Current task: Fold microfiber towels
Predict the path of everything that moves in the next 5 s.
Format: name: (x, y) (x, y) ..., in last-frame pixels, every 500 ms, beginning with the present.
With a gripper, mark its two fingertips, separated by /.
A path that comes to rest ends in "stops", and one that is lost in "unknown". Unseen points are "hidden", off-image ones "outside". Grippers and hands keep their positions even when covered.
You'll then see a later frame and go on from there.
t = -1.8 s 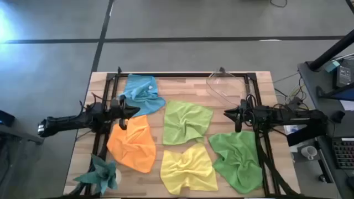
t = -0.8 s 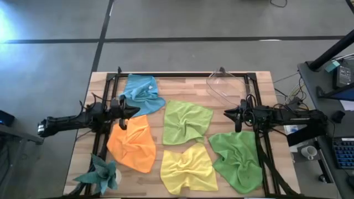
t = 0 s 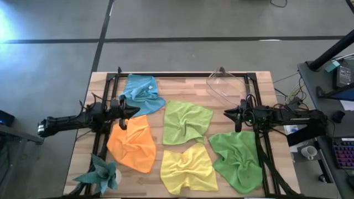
robot's left gripper: (142, 110)/(142, 110) (142, 110)/(142, 110) (142, 110)/(142, 110) (142, 110)/(142, 110) (142, 110)/(142, 110) (141, 108)/(141, 108) (140, 107)/(140, 107) (140, 107)/(140, 107) (140, 107)/(140, 107) (140, 106)/(140, 106) (138, 104)/(138, 104)
robot's right gripper: (224, 114)/(224, 112) (224, 113)/(224, 111) (224, 110)/(224, 108) (227, 102)/(227, 100) (224, 103)/(225, 101) (223, 109)/(224, 105) (217, 120)/(218, 115) (209, 134)/(209, 128) (203, 139)/(203, 134) (201, 141)/(201, 137) (201, 140)/(202, 137)

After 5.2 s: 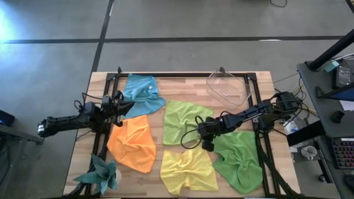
robot's left gripper: (138, 104)/(138, 104) (138, 104)/(138, 104) (137, 102)/(137, 102) (141, 101)/(141, 104) (144, 98)/(144, 103) (162, 118)/(162, 123) (171, 135)/(170, 140) (174, 141)/(173, 146) (172, 139)/(172, 144) (168, 140)/(168, 142) (164, 141)/(164, 141)
robot's right gripper: (201, 139)/(202, 138) (201, 138)/(201, 138) (201, 138)/(201, 138) (201, 137)/(201, 137) (201, 136)/(201, 136) (200, 136)/(200, 136) (200, 136)/(200, 136) (200, 135)/(200, 135) (200, 134)/(200, 134) (200, 135)/(200, 135) (202, 146)/(202, 146)

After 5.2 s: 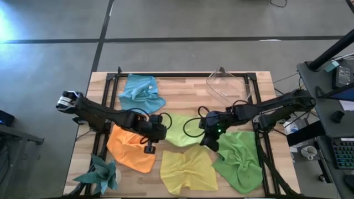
robot's left gripper: (163, 139)/(163, 139) (164, 131)/(164, 131) (165, 123)/(165, 123) (168, 124)/(168, 124) (168, 122)/(168, 124) (167, 118)/(168, 123) (169, 116)/(169, 121) (169, 116)/(169, 121) (168, 117)/(168, 121) (169, 118)/(169, 118) (169, 116)/(169, 116)
robot's right gripper: (201, 145)/(201, 145) (205, 138)/(205, 138) (206, 126)/(206, 126) (208, 124)/(208, 124) (208, 124)/(208, 124) (207, 127)/(209, 124) stops

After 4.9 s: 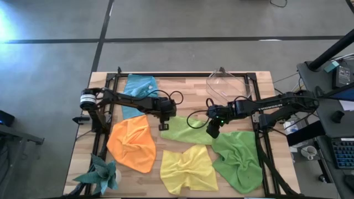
light green microfiber towel: (188, 129) (188, 127) (186, 127) (186, 127) (186, 126) (189, 120) (190, 112) (188, 112) (184, 112) (179, 114) (179, 115)
robot's left gripper: (169, 116)/(169, 117) (168, 110)/(168, 110) (169, 109)/(169, 110) (172, 118)/(173, 122) (172, 120)/(173, 124) (176, 108)/(178, 112) (176, 100)/(178, 104) (170, 102)/(172, 106) (165, 110)/(167, 113) (165, 115)/(166, 119) (165, 116)/(167, 120)
robot's right gripper: (207, 127)/(209, 124) (207, 127)/(209, 124) (207, 127)/(209, 124) (207, 128)/(209, 125) (207, 129)/(209, 127) (206, 127)/(208, 125) (206, 127)/(208, 125) (204, 126)/(206, 124) (203, 125)/(205, 124) (185, 133)/(187, 131) (193, 124)/(195, 122)

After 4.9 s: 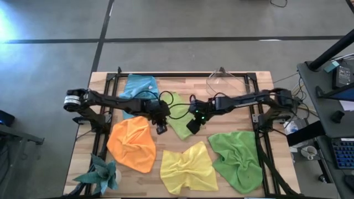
light green microfiber towel: (179, 114) (180, 115) (185, 115) (188, 116) (188, 116) (187, 116) (185, 117) (180, 117) stops
robot's left gripper: (166, 119)/(168, 123) (167, 108)/(169, 112) (174, 107)/(175, 111) (181, 107)/(181, 111) (181, 112)/(181, 116) (184, 127)/(184, 132) (178, 129)/(178, 133) (172, 126)/(171, 130) (169, 123)/(168, 127) (166, 124)/(165, 129) (169, 136)/(168, 141)
robot's right gripper: (191, 126)/(193, 124) (196, 115)/(198, 113) (199, 115)/(201, 113) (201, 115)/(203, 114) (203, 115)/(205, 113) (202, 115)/(204, 113) (202, 115)/(204, 113) (205, 117)/(206, 115) (204, 119)/(207, 115) (200, 129)/(201, 122) (195, 140)/(195, 133)

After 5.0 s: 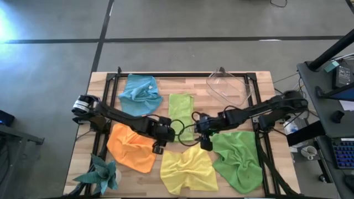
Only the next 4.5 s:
robot's left gripper: (169, 136)/(168, 141) (171, 136)/(170, 141) (171, 137)/(170, 141) (172, 137)/(171, 141) (173, 139)/(173, 139) (174, 138)/(174, 138) (174, 137)/(174, 138) (173, 134)/(173, 134) (172, 120)/(172, 120) (174, 107)/(174, 107)
robot's right gripper: (195, 140)/(195, 133) (191, 143)/(191, 136) (190, 142)/(189, 136) (190, 143)/(190, 137) (191, 142)/(191, 137) (191, 138)/(191, 137) (191, 139)/(191, 139) (193, 138)/(193, 138) (193, 123)/(193, 123) (195, 111)/(195, 111)

